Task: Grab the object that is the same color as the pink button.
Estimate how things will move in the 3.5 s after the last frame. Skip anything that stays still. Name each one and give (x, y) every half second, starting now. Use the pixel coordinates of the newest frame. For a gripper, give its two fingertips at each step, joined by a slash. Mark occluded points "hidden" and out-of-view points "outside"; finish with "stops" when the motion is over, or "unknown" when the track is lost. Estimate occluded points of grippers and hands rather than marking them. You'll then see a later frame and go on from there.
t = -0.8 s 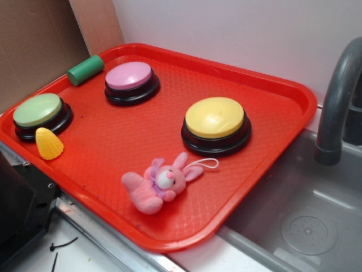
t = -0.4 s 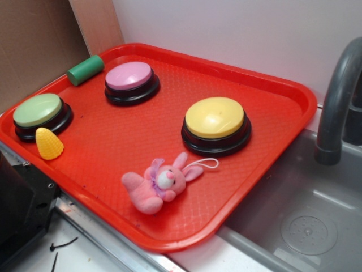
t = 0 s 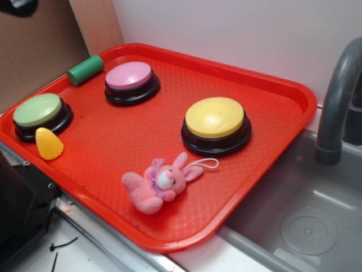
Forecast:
pink plush bunny: (160, 185) (160, 185) (160, 185) (160, 185) (160, 186) (153, 161) (147, 137) (141, 117)
robot's right gripper: (9, 7)/(36, 12) (69, 55)/(111, 59) (127, 121)/(176, 130) (160, 179)/(207, 194) (164, 192)/(202, 207) (169, 195)/(193, 204) (167, 180)/(184, 187) (137, 91)/(149, 94)

